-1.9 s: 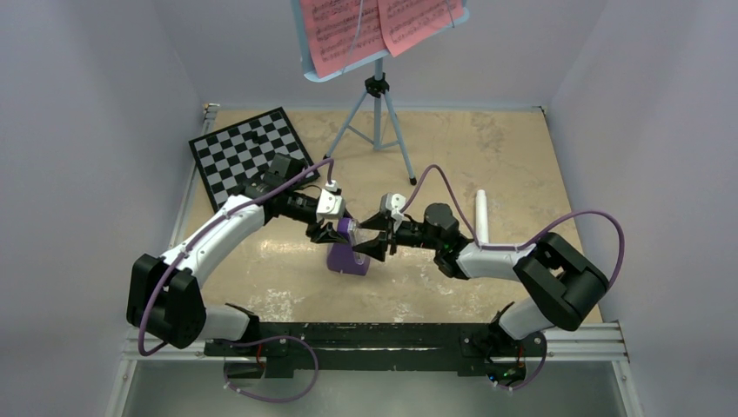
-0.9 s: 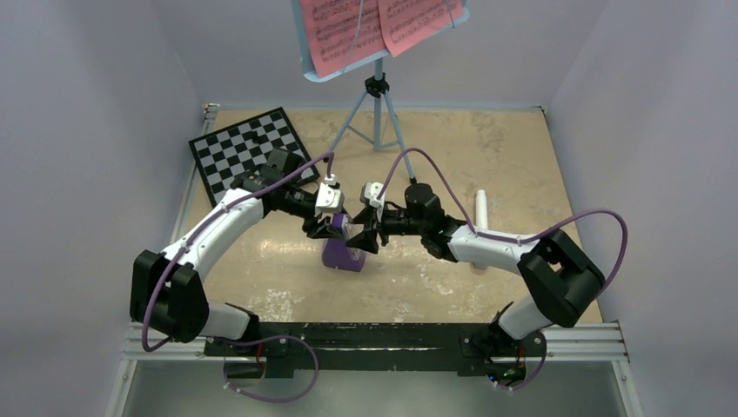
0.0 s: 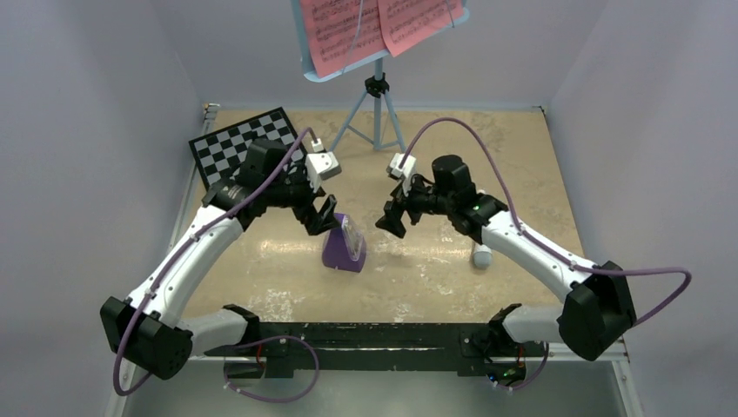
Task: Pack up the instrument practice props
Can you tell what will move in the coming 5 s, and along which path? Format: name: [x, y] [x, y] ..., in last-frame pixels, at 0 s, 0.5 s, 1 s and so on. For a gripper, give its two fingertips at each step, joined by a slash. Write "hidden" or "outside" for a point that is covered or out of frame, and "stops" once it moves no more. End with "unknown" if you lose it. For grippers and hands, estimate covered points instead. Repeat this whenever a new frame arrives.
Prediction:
purple metronome: [344, 244] [341, 245] [338, 245] [322, 240] [275, 234] [256, 239] [250, 242] stops
pink sheet music page: [420, 18] [420, 18] [420, 18] [420, 18] [420, 18] [420, 18] [420, 18] [421, 18] [422, 23] [431, 31] [426, 35]
robot's left gripper: [326, 195]/[341, 223] [332, 211]/[360, 227] [332, 217]/[344, 222] [307, 209]/[320, 220] [260, 203]/[271, 217] [237, 216]/[248, 229] [221, 209]/[242, 231] [192, 155]/[225, 175] [208, 135]/[241, 155] [219, 120]/[252, 139] [227, 82]/[263, 109]
robot's right gripper: [376, 224]/[390, 195] [397, 222]/[416, 195] [403, 227]/[423, 200] [399, 231]/[417, 203] [395, 222]/[411, 194] [403, 166]/[426, 147] [388, 140]/[408, 124] [392, 133]/[394, 132] [382, 137]/[384, 136] [377, 158]/[380, 157] [368, 184]/[394, 179]

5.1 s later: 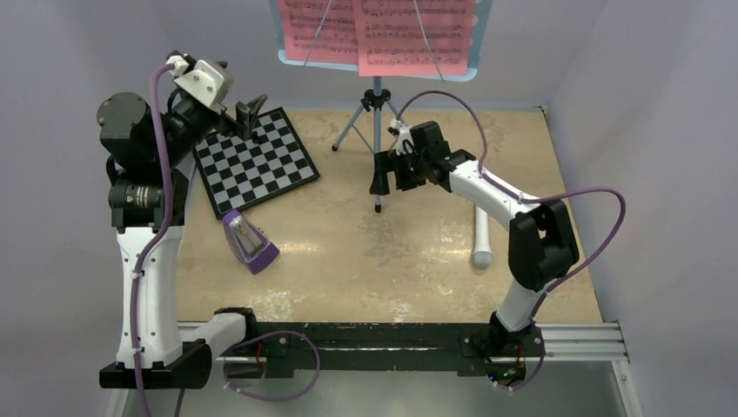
robot's left gripper: [226, 64]/[264, 93] [248, 6]/[282, 41] [390, 60]/[402, 108] [430, 61]/[447, 99] [439, 49]/[457, 87] [436, 57]/[453, 94] [421, 47]/[443, 82] [425, 48]/[447, 81] [427, 47]/[448, 80] [432, 43]/[453, 78] [435, 49]/[454, 84]
robot's right gripper: [372, 191]/[397, 184] [416, 202]/[440, 185] [472, 135]/[512, 88] outside outside outside outside outside outside outside outside

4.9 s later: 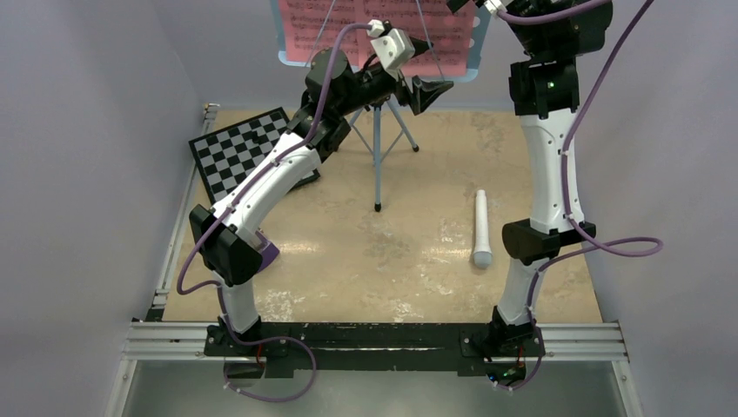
pink sheet music page: [416, 33] [416, 33] [416, 33] [416, 33] [416, 33] [416, 33] [416, 33] [416, 33] [416, 33] [430, 31] [454, 10]
robot's left gripper: [434, 46]/[454, 81] [436, 54]/[454, 90] [436, 59]/[454, 94] [436, 58]/[454, 94] [436, 62]/[453, 97] [436, 67]/[453, 102] [433, 66]/[450, 102] [433, 67]/[449, 103] [432, 68]/[448, 105] [433, 64]/[449, 102] [440, 53]/[457, 90]
robot's right gripper: outside outside outside outside outside outside [390, 6]/outside [397, 6]/outside [410, 1]/outside outside outside

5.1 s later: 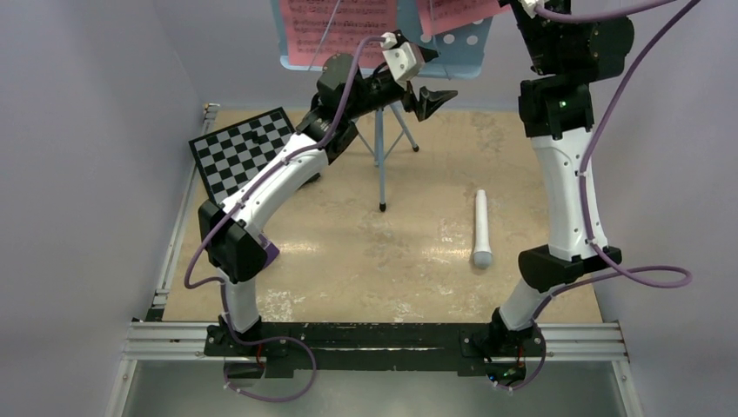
pink sheet music page: [460, 5] [588, 18] [575, 158] [534, 214] [533, 226] [537, 234] [526, 247] stops
robot's left gripper: [440, 54]/[457, 90] [428, 67]/[445, 104] [388, 73]/[408, 118] [385, 110]/[401, 150] [379, 108]/[396, 149] [371, 113]/[387, 152] [338, 84]/[361, 122] [294, 18]/[327, 53] [323, 27]/[344, 53] [332, 33]/[345, 49] [339, 40]/[339, 40]
robot's right gripper: outside outside [548, 171]/[549, 171] [540, 191]/[540, 191] [546, 208]/[547, 208] [553, 212]/[553, 212] [539, 215]/[567, 211] [514, 150]/[556, 135] [454, 51]/[488, 6] outside outside

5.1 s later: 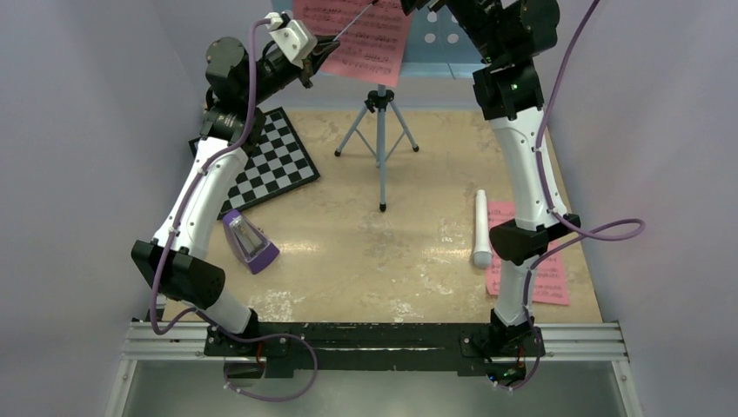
pink sheet music page: [352, 37] [353, 38] [356, 38] [356, 37] [349, 27] [407, 6] [583, 58] [558, 157] [524, 227] [523, 257] [553, 248]
robot's left gripper: [339, 40]/[339, 40] [338, 39]/[338, 39] [338, 38]/[338, 39] [337, 38]/[338, 38] [337, 39]/[337, 39] [328, 34]/[340, 48] [308, 28]/[335, 56] [282, 17]/[317, 46] [281, 22]/[316, 51] [281, 25]/[315, 54] [283, 34]/[315, 64]
robot's right gripper: outside outside [369, 18]/outside [369, 12]/outside outside outside [599, 63]/[599, 63] [554, 183]/[554, 183] [548, 197]/[548, 197] [547, 226]/[547, 226] [551, 205]/[551, 205]

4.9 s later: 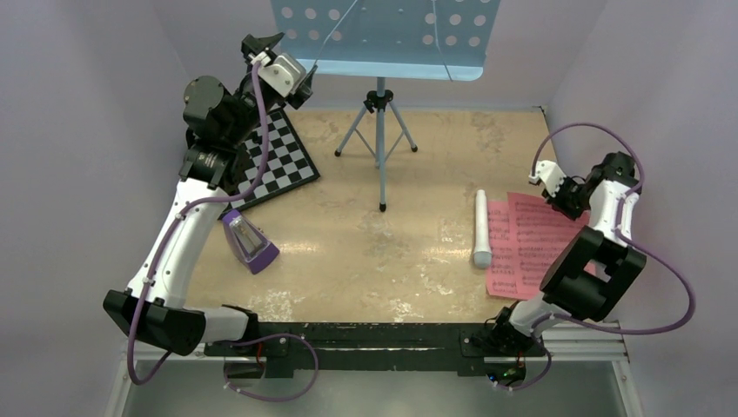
light blue music stand: [382, 81] [382, 81] [382, 81] [382, 81] [382, 81] [382, 81] [383, 81] [386, 81] [388, 81] [375, 90] [386, 111]
pink sheet music page: [553, 248] [544, 247] [537, 245] stops
robot's left gripper: [283, 34]/[315, 64] [285, 28]/[316, 59] [288, 28]/[318, 60] [291, 53]/[320, 85] [337, 123]/[352, 149] [360, 134]/[368, 150] [383, 139]/[394, 150] [387, 142]/[391, 146] [381, 130]/[384, 134] [375, 168]/[378, 171] [374, 200]/[375, 203]
robot's right gripper: [553, 207]/[554, 207] [546, 199]/[546, 199] [542, 205]/[543, 205] [532, 210]/[554, 202] [484, 163]/[514, 142] [447, 137]/[469, 123] [406, 128]/[423, 123] [383, 119]/[396, 111] [379, 115]/[380, 113] [380, 144]/[382, 141] [390, 171]/[391, 168]

